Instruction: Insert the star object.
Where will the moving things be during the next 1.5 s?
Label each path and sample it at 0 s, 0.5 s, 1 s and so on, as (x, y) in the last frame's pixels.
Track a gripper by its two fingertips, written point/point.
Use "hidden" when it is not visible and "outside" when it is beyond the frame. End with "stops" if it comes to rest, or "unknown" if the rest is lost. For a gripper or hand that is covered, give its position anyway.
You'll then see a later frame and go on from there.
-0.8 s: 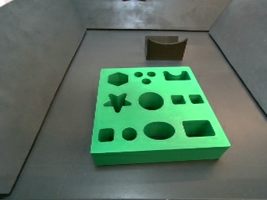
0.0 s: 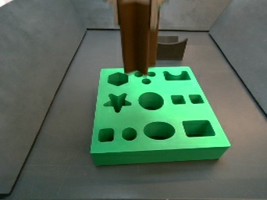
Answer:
brown star-shaped peg: (139, 35) (125, 62) (115, 83) (123, 83)
robot gripper: (117, 24)/(154, 29) (109, 52)/(135, 58) (104, 74)/(121, 81) (111, 74)/(129, 83)

